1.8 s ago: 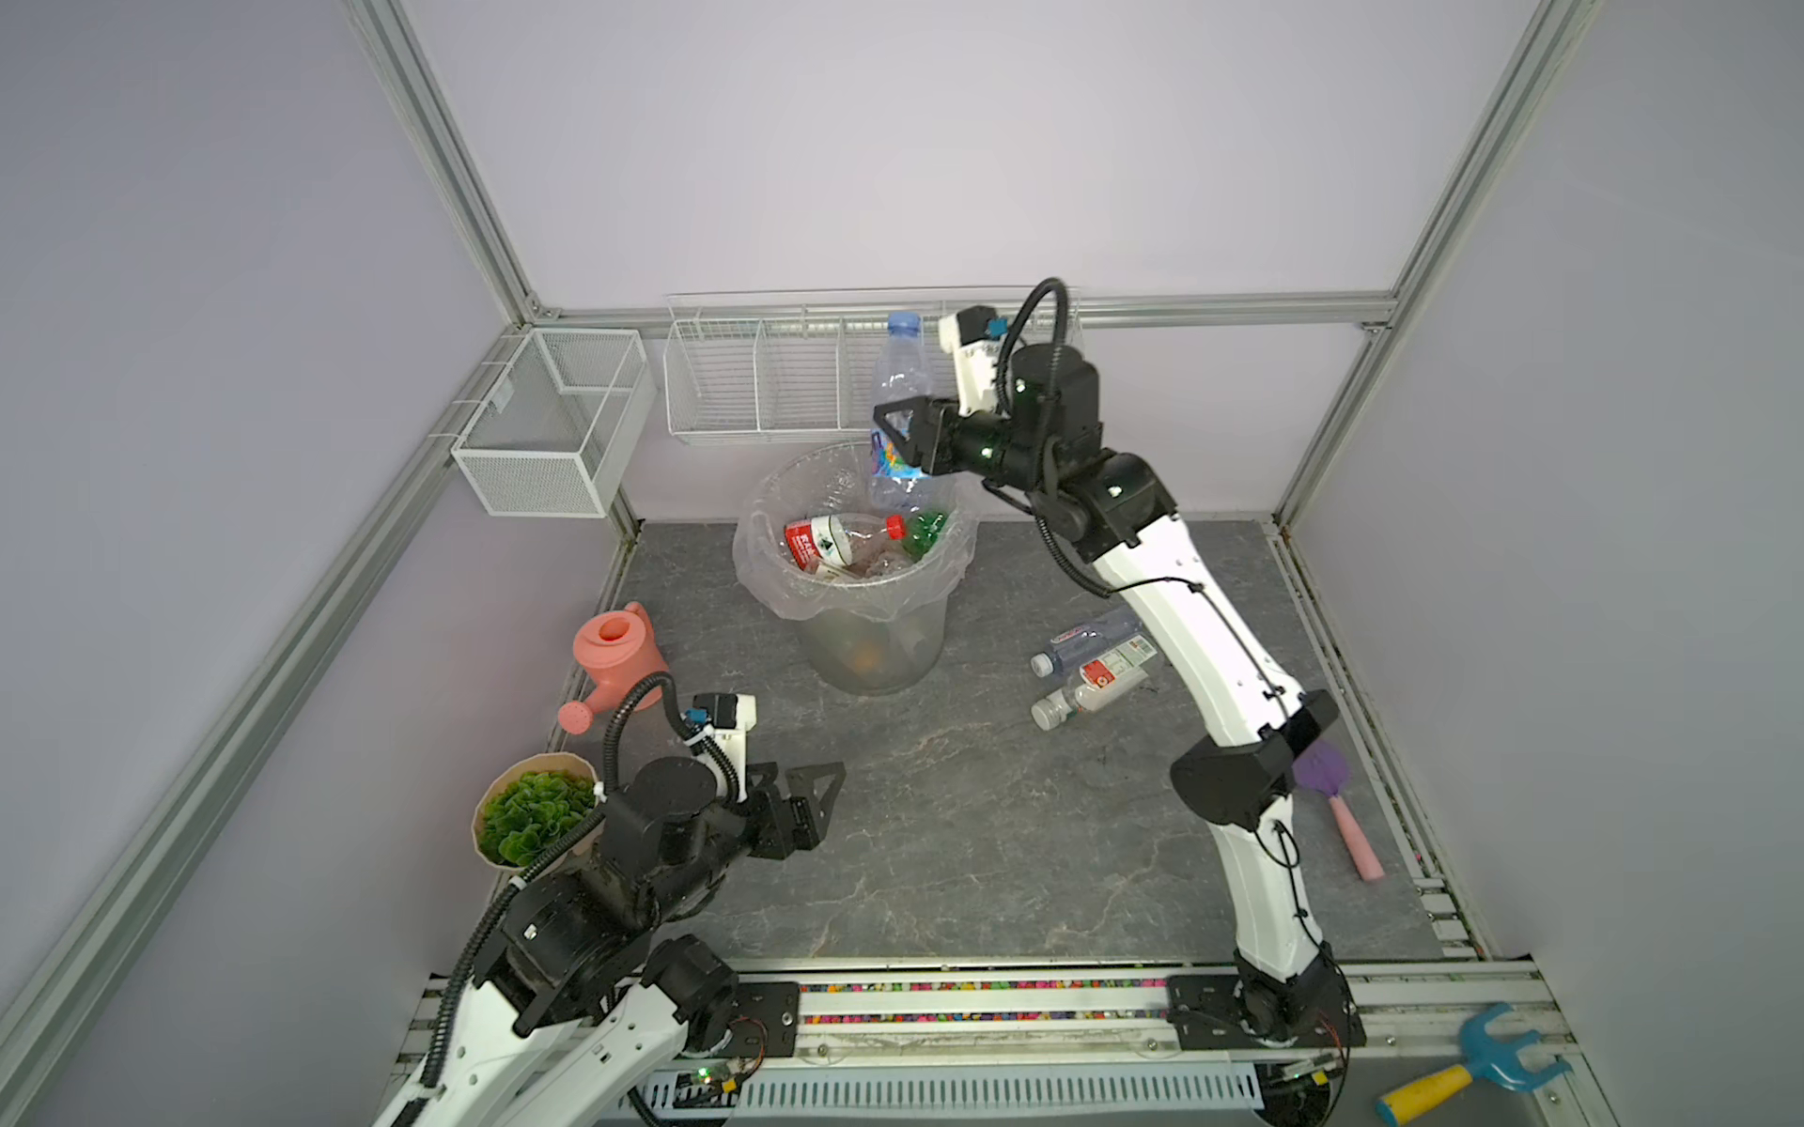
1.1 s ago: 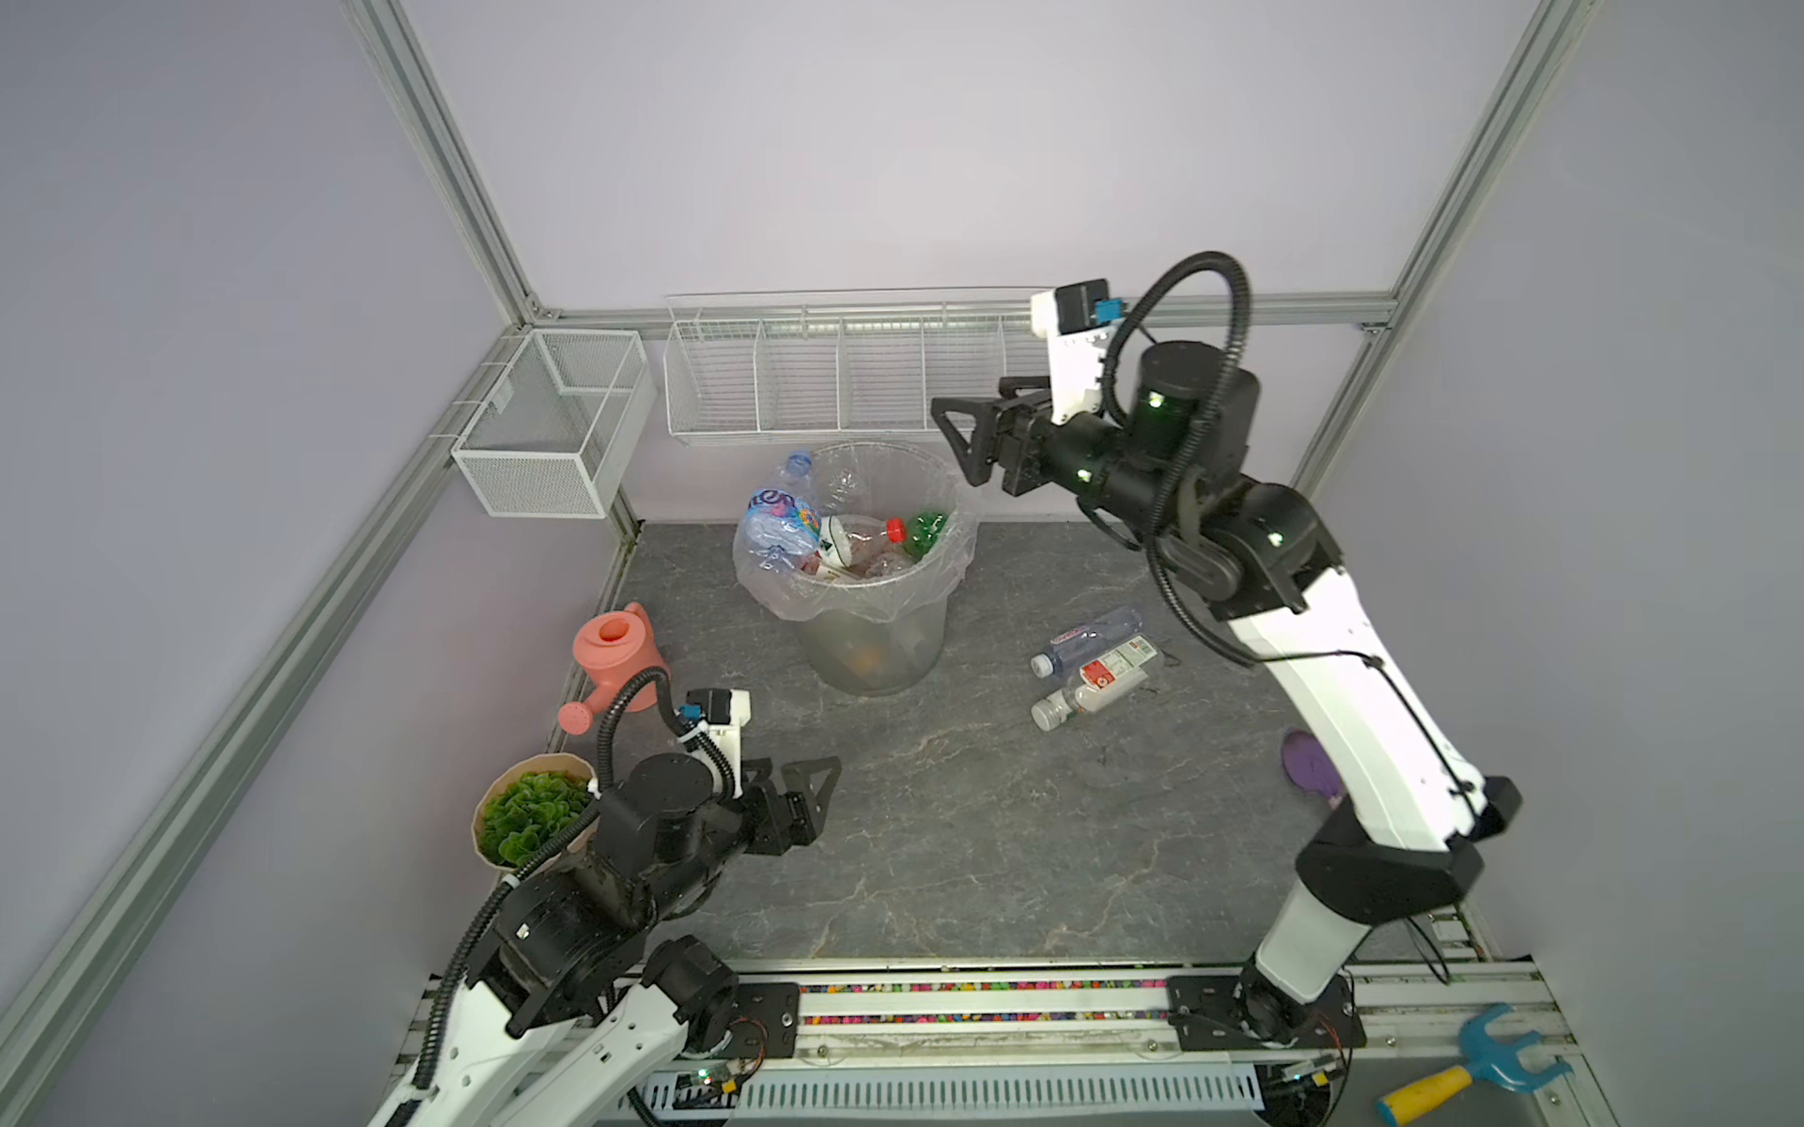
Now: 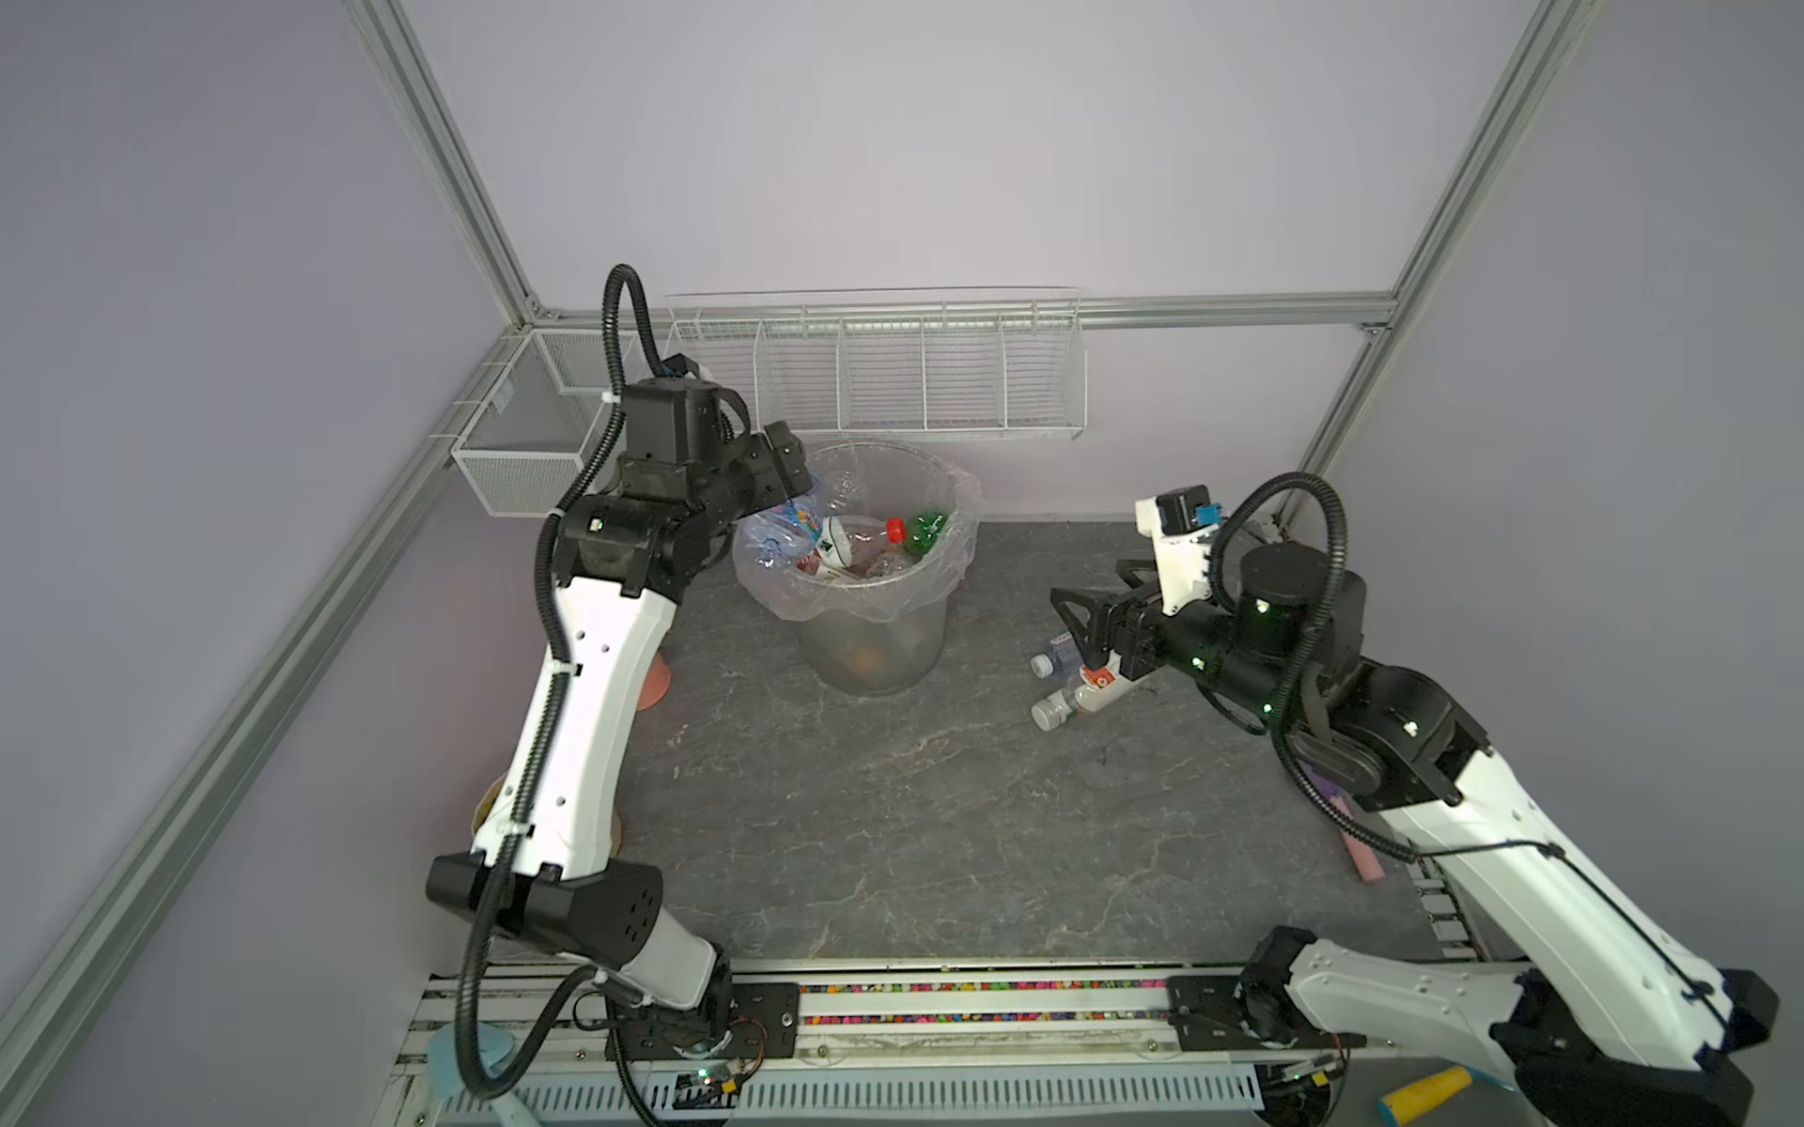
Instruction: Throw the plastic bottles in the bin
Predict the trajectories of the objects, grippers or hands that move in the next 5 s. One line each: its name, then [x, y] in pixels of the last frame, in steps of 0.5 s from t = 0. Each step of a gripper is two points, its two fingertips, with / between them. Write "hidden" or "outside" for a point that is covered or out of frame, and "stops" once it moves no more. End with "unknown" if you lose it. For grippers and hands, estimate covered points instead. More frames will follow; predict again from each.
blue-capped bottle with colorful label: [786, 524] [843, 531] [831, 533] stops
white-capped bottle with red and white label: [1096, 682] [1096, 682] [1096, 682] [1096, 682] [1096, 682] [1096, 682] [1085, 671] hidden [902, 409] [895, 466] [886, 503]
slim clear bluish bottle: [1085, 642] [1085, 642] [1085, 642] [1085, 642] [1085, 642] [1085, 642] [1063, 617] [997, 610] [987, 605] stops
left gripper: [786, 428]/[806, 482] [848, 468]/[860, 517] [821, 413]/[839, 470] [936, 507]/[939, 557] [1091, 645]/[1074, 682] [1099, 687]/[1077, 724] [1091, 704]/[1065, 735] [1059, 665]/[1038, 701] [959, 546]/[949, 593] [911, 472]/[910, 531] [878, 471]/[875, 539]
right gripper: [1051, 592]/[1091, 659] [1096, 613]/[1136, 687] [1132, 624]/[1169, 704] [1188, 634]/[1208, 703] [1249, 645]/[1249, 699] [1232, 662]/[1240, 716] [1237, 662]/[1246, 718] [1237, 662]/[1246, 719] [1237, 662]/[1246, 721] [1237, 664]/[1246, 723] [1165, 662]/[1182, 707]

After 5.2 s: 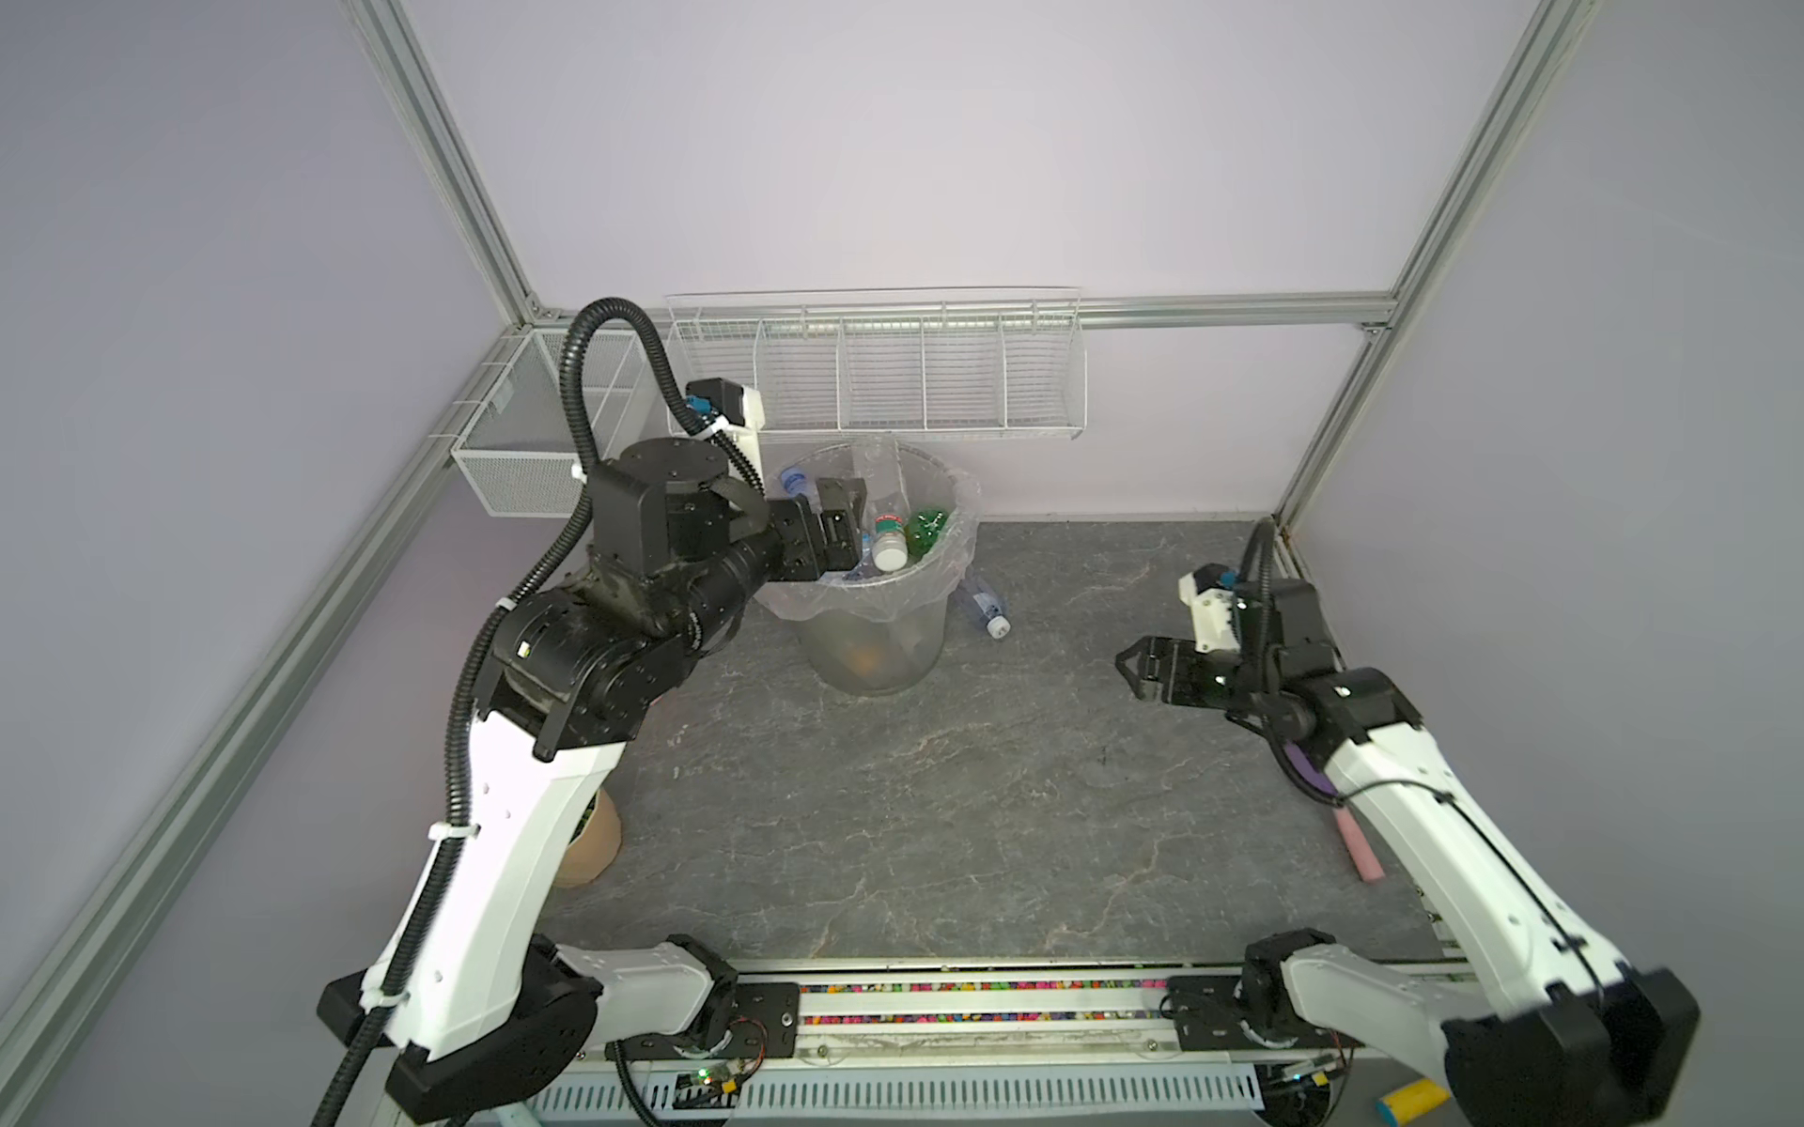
slim clear bluish bottle: [984, 603] [984, 603] [984, 602] [1001, 582] [1046, 535] [983, 428] [902, 485] [919, 507] [918, 511] [913, 524] [913, 528]
left gripper: [860, 482]/[854, 552] [844, 571]/[823, 643] [822, 594]/[802, 667] [806, 599]/[789, 675] [792, 603]/[775, 687] [790, 615]/[774, 697] [781, 623]/[767, 704] [778, 620]/[764, 704] [767, 617]/[752, 705] [763, 622]/[747, 709] [751, 615]/[745, 699]
right gripper: [1116, 659]/[1139, 696] [1011, 608]/[1025, 637] [960, 596]/[971, 628] [975, 591]/[988, 626] [1037, 575]/[1054, 614] [960, 481]/[986, 536] [879, 510]/[899, 552] [920, 465]/[949, 526] [939, 454]/[966, 517] [910, 480]/[933, 529] [1030, 499]/[1053, 567]

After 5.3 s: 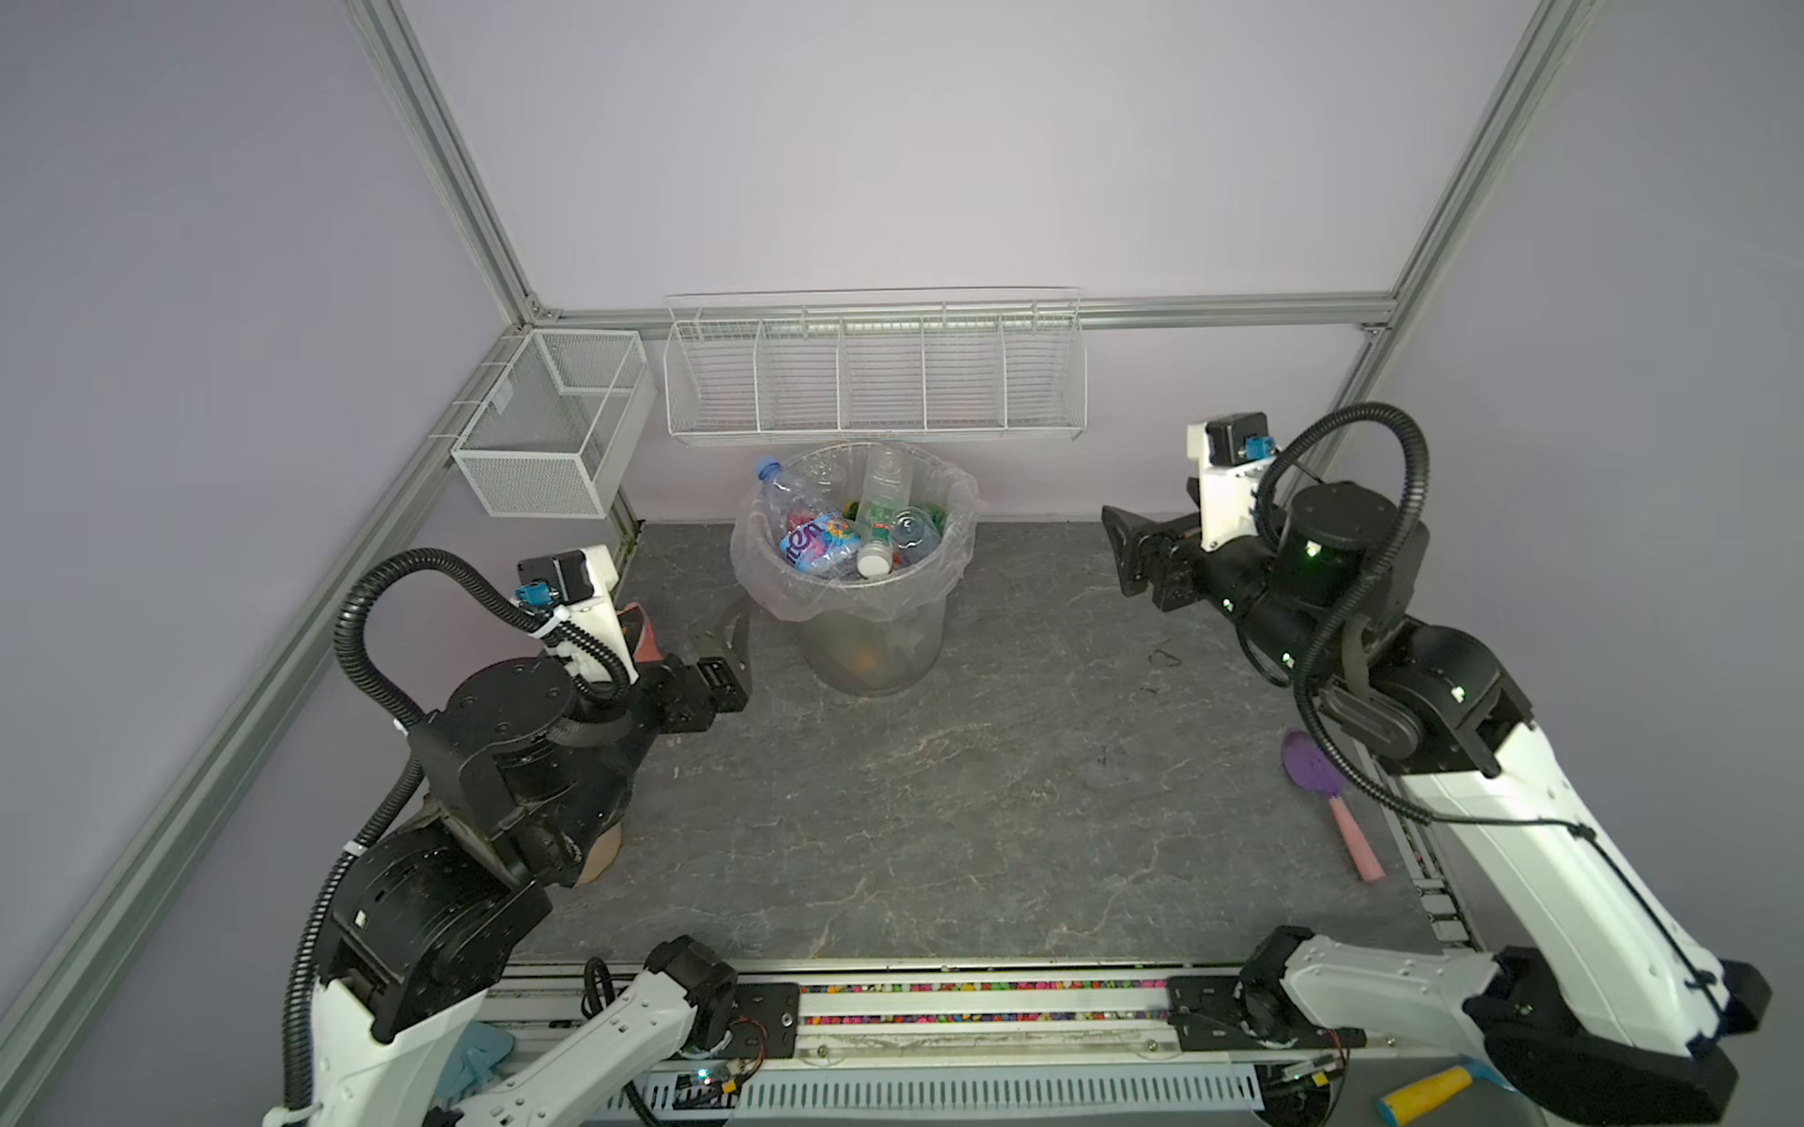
left gripper: [744, 611]/[744, 693] [730, 637]/[753, 696] [724, 645]/[767, 671] [719, 676]/[772, 710] [730, 687]/[789, 718] [739, 710]/[798, 741] [744, 708]/[803, 739] [741, 708]/[801, 744] [714, 712]/[773, 745] [665, 716]/[724, 727] [634, 724]/[710, 702]
right gripper: [1102, 510]/[1125, 589] [1251, 640]/[1243, 716] [1223, 710]/[1215, 772] [1198, 741]/[1201, 797] [1195, 741]/[1198, 795] [1192, 747]/[1195, 800] [1189, 741]/[1192, 793] [1186, 731]/[1187, 783] [1186, 715]/[1183, 768] [1192, 699]/[1181, 752] [1170, 696]/[1263, 696]

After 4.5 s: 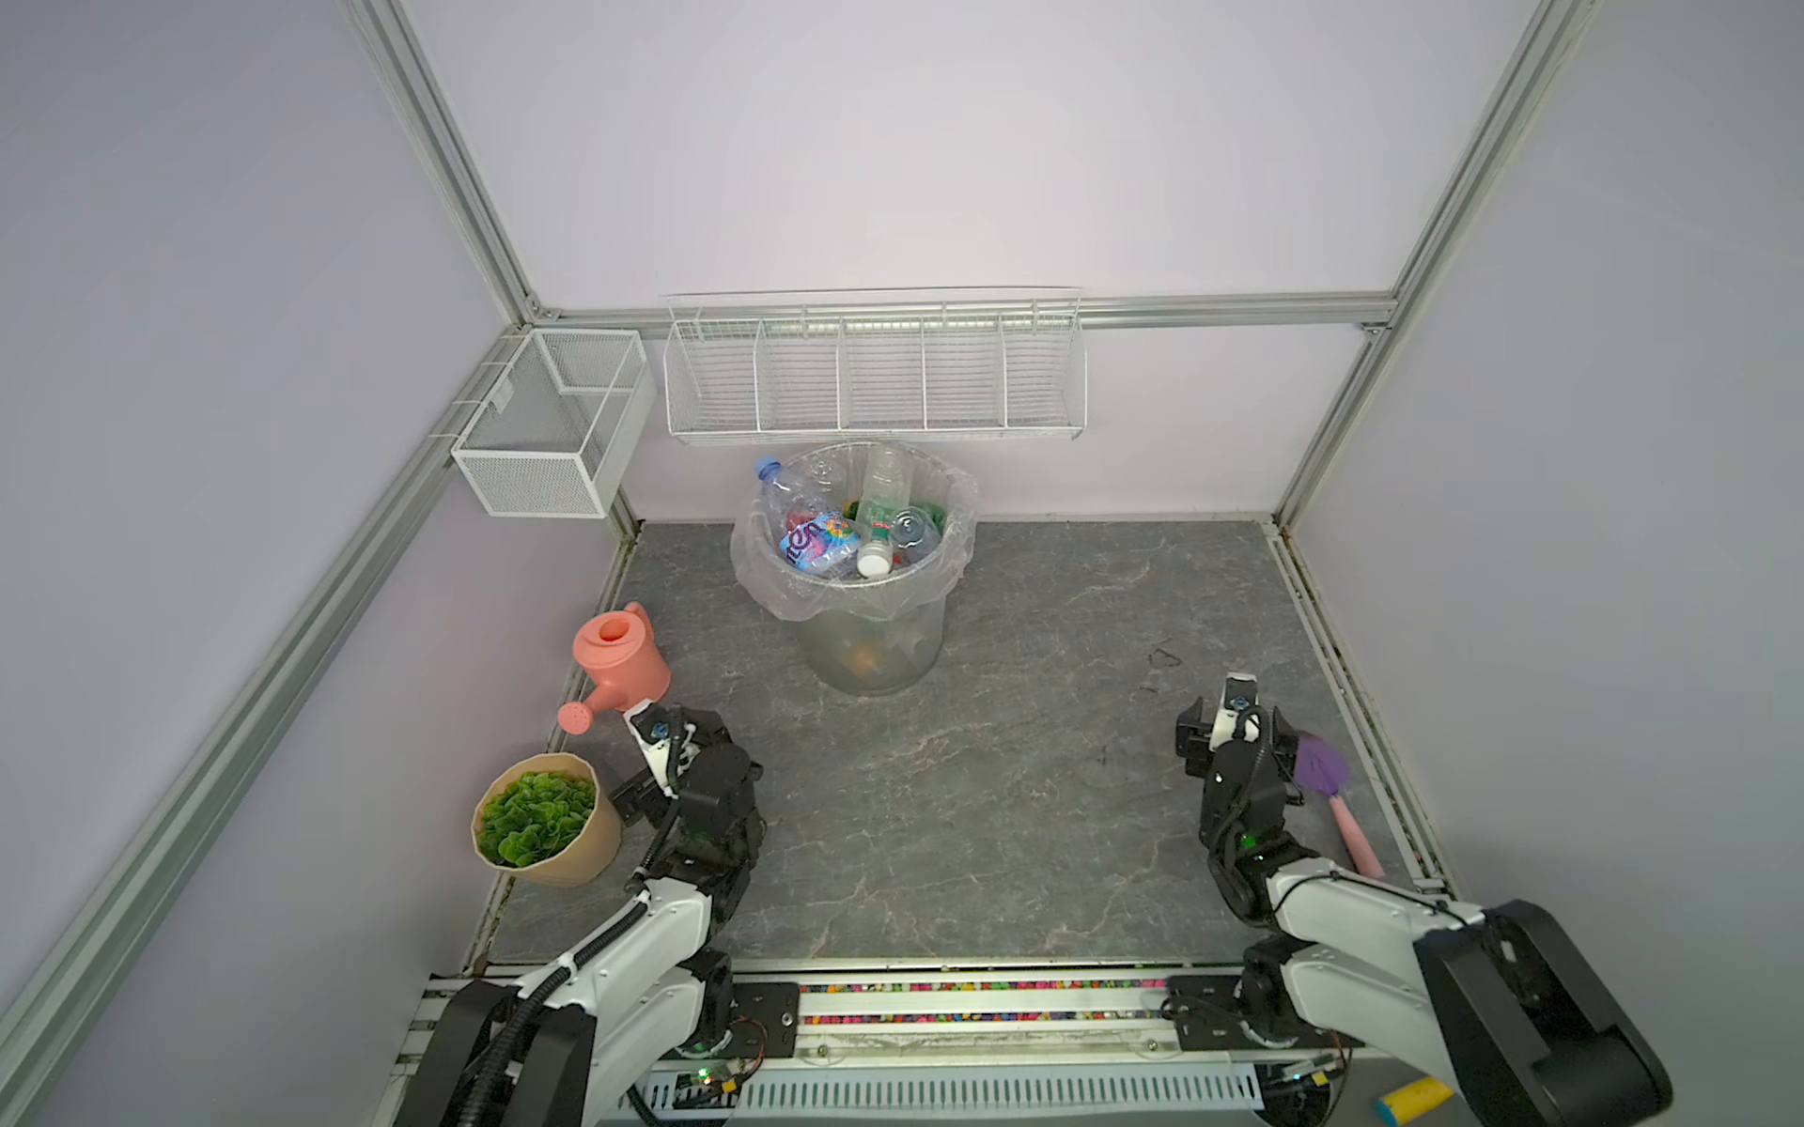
left gripper: [665, 716]/[724, 727] [634, 724]/[710, 702] [634, 724]/[710, 682] [637, 724]/[715, 684] [673, 704]/[759, 687] [691, 687]/[772, 676] [702, 648]/[750, 645] stops
right gripper: [1192, 699]/[1181, 752] [1170, 696]/[1263, 696] [1175, 682]/[1263, 682] [1168, 684]/[1256, 684] [1163, 687]/[1250, 687] [1173, 665]/[1251, 662] stops

